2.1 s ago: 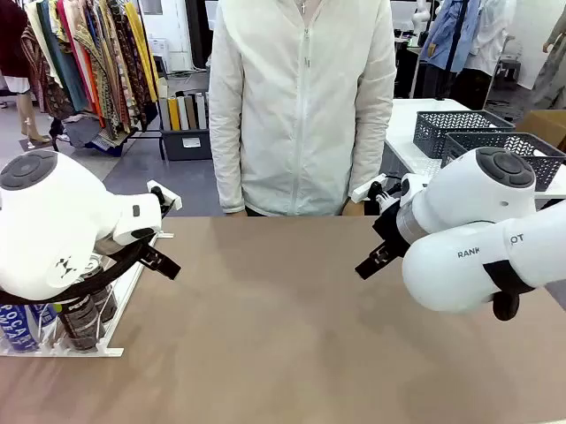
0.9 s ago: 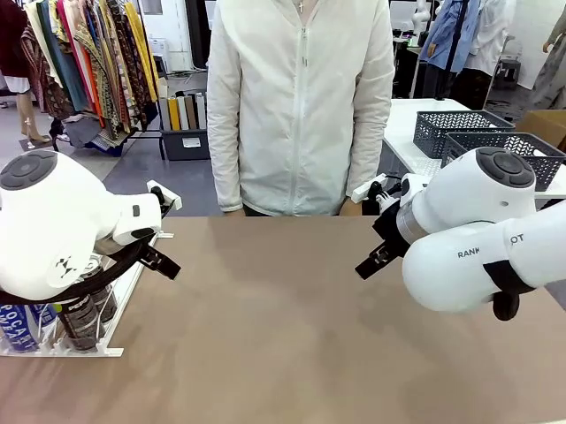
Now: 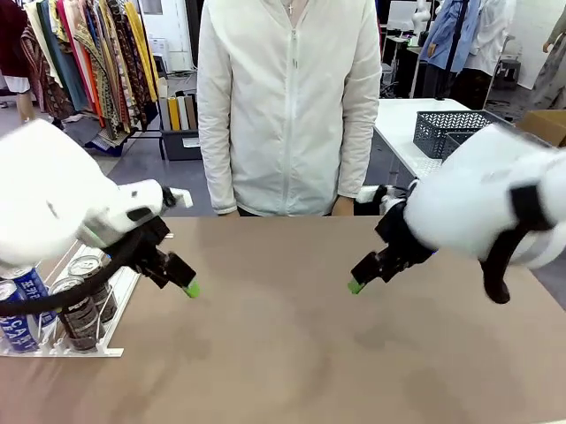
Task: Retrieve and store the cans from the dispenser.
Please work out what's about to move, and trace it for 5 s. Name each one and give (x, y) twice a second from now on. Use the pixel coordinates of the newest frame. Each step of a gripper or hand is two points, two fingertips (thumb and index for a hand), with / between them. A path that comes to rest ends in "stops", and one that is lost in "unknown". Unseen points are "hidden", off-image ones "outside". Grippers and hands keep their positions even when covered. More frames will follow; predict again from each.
dark gray plastic basket: (504, 162) (504, 162) (504, 162) (504, 162) (490, 182) (467, 217) (444, 251) (435, 265) stops
hand on the left: (240, 231)/(233, 242) (262, 231)/(257, 242) (350, 214)/(347, 226) (451, 175)/(452, 186) (466, 168)/(469, 181) (425, 182)/(426, 199) (384, 195)/(383, 217) (326, 211)/(323, 231) (256, 228)/(251, 241) outside outside
hand on the right: (332, 217)/(338, 230) (339, 207)/(346, 218) (382, 179)/(393, 185) (435, 145)/(442, 151) (454, 146)/(461, 152) (449, 169)/(460, 176) (444, 193)/(459, 201) (407, 206)/(421, 216) (349, 213)/(357, 225) (338, 216)/(344, 228) (339, 217)/(345, 229)
robot's left gripper: (194, 292)/(166, 281) (74, 190)/(62, 214) outside outside outside outside outside outside (18, 286)/outside (34, 300)/outside (34, 304)/outside
robot's right gripper: (385, 279)/(354, 287) (463, 194)/(464, 160) outside outside outside stops

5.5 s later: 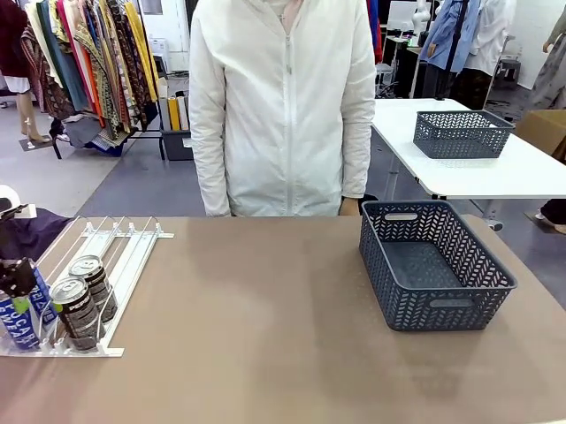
blue Pocari Sweat can: (15, 315) (13, 312) (12, 309) hidden hidden hidden (194, 240) (272, 307) stops
blue Pocari Sweat can: (32, 292) (31, 292) (27, 299) (16, 316) stops
hand on the left: outside outside (262, 231)/(256, 243) (263, 229)/(256, 240) (263, 229)/(256, 240) (263, 229)/(256, 240) (263, 229)/(256, 240) outside outside outside (266, 218)/(259, 231)
hand on the right: (340, 218)/(345, 231) (353, 219)/(358, 232) (361, 220)/(365, 232) (358, 220)/(363, 232) stops
robot's left gripper: (23, 310)/outside (21, 311)/outside outside outside outside outside (188, 236)/(170, 227) (272, 306)/(258, 289) (273, 311)/(258, 295) (278, 307)/(256, 284) (251, 254)/(225, 235)

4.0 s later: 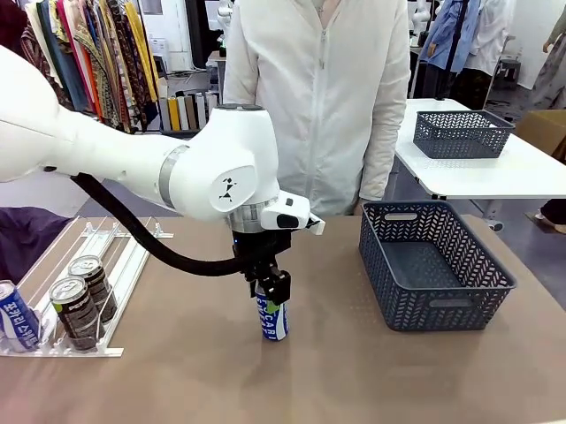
blue Pocari Sweat can: (272, 310) (274, 309) (276, 308) (276, 308) (279, 310) (358, 266) (428, 235) stops
hand on the left: outside outside (266, 218)/(259, 231) (286, 250)/(276, 264) (294, 284)/(291, 300) (365, 243)/(367, 253) (416, 209)/(430, 222) (351, 186)/(348, 201) (252, 222)/(246, 234) (236, 228)/(230, 240) (227, 231)/(221, 243)
hand on the right: (355, 217)/(360, 230) (355, 218)/(360, 230) (355, 218)/(360, 231) (355, 216)/(361, 228) (356, 212)/(362, 224) outside outside (374, 212)/(378, 225) (342, 218)/(347, 230) (336, 219)/(341, 231) (337, 222)/(342, 234)
robot's left gripper: (273, 311)/(258, 295) (278, 307)/(256, 284) (251, 254)/(225, 235) (73, 186)/(61, 196) outside outside outside outside outside outside outside

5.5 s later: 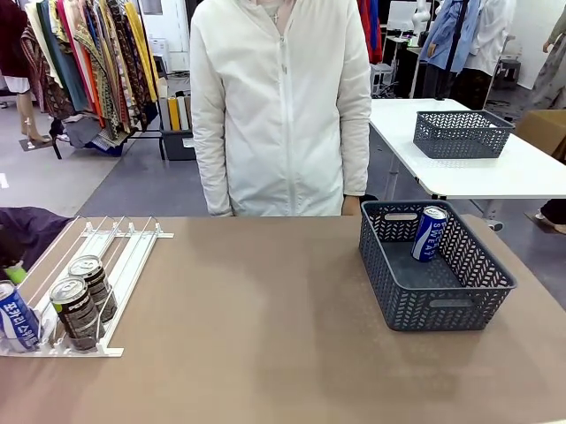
blue Pocari Sweat can: (16, 316) (16, 316) (16, 316) (18, 317) (17, 316) (4, 288) hidden hidden hidden (255, 294) (277, 318)
hand on the left: (233, 232)/(228, 244) (239, 233)/(233, 245) (260, 232)/(254, 244) (264, 230)/(257, 241) (266, 229)/(260, 240) (268, 229)/(262, 240) (268, 229)/(262, 240) (268, 229)/(262, 240) (267, 229)/(261, 240) (266, 229)/(260, 240) outside
hand on the right: (342, 216)/(348, 229) (345, 215)/(350, 227) (358, 217)/(363, 230) (365, 219)/(370, 231) (367, 220)/(371, 232) (368, 220)/(372, 232) (368, 220)/(372, 232) (368, 220)/(372, 232) (367, 220)/(371, 232) stops
robot's left gripper: (19, 281)/outside (31, 294)/outside (32, 299)/outside (25, 307)/outside (22, 307)/outside outside outside outside (166, 221)/(140, 219) (274, 296)/(250, 285) (288, 319)/(265, 306)

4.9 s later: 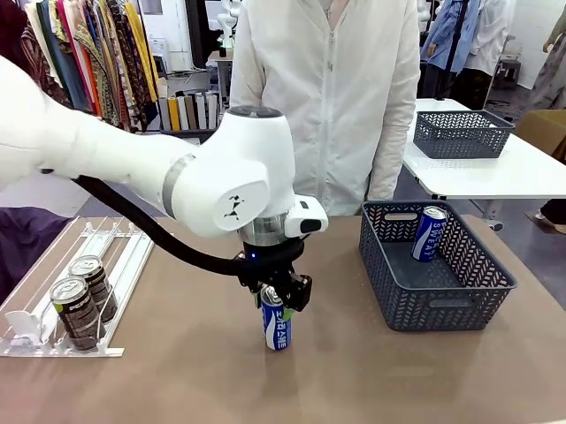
blue Pocari Sweat can: (277, 318) (279, 318) (279, 316) (279, 316) (290, 305) (340, 256) (393, 236) stops
hand on the left: outside outside outside outside (304, 263)/(292, 282) (345, 226)/(341, 243) (397, 215)/(414, 221) (318, 205)/(318, 215) (274, 208)/(268, 220) (256, 219)/(250, 231) (237, 230)/(232, 242)
hand on the right: (363, 220)/(368, 232) (360, 220)/(365, 232) (357, 219)/(362, 231) (356, 216)/(361, 228) (357, 207)/(361, 219) (355, 205)/(360, 217) (359, 205)/(363, 217) (350, 211)/(355, 224) (346, 214)/(352, 226) stops
robot's left gripper: (287, 315)/(263, 302) (290, 317)/(267, 305) (298, 310)/(262, 291) (256, 233)/(214, 226) (70, 184)/(48, 212) outside outside outside outside (55, 268)/outside (51, 262)/outside

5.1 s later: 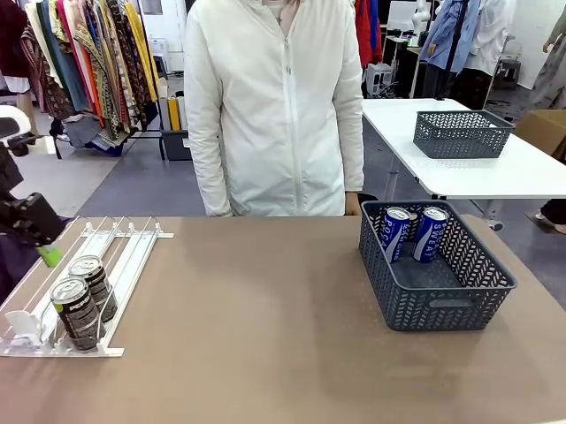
dark gray plastic basket: (435, 265) (435, 257) (434, 249) (440, 233) (469, 189) (489, 162) (495, 160) stops
blue Pocari Sweat can: (429, 233) (427, 227) (425, 220) (428, 207) (452, 175) (469, 155) (476, 153) stops
blue Pocari Sweat can: (394, 235) (393, 228) (392, 220) (398, 208) (434, 172) (459, 150) (466, 149) stops
black soda can: (77, 314) (77, 314) (77, 314) (77, 314) (76, 315) (63, 294) (29, 240) (14, 225) (17, 227) (153, 237) (262, 266)
black soda can: (94, 290) (94, 290) (94, 290) (94, 290) (94, 290) (90, 296) (81, 311) (77, 317) stops
hand on the left: (233, 232)/(228, 244) (281, 215)/(279, 233) (329, 198)/(330, 222) (375, 177)/(379, 205) (435, 166)/(439, 181) (441, 171)/(443, 179) (366, 201)/(363, 212) (263, 223)/(257, 234) (242, 227)/(236, 238) (238, 231)/(232, 242) outside
hand on the right: (346, 214)/(352, 226) (371, 205)/(380, 212) (397, 195)/(408, 198) (418, 182)/(430, 180) (427, 153)/(435, 155) (418, 151)/(423, 156) (381, 188)/(384, 196) (356, 209)/(362, 220) (342, 216)/(348, 228) (345, 219)/(351, 231) (355, 212)/(361, 219)
robot's left gripper: (56, 264)/outside (89, 284)/(38, 287) (100, 293)/(51, 296) (98, 301)/(48, 304) (93, 306)/(58, 308) (89, 302)/(56, 302) (37, 229)/outside outside (9, 207)/outside (145, 213)/(112, 218) (286, 265)/(258, 259)

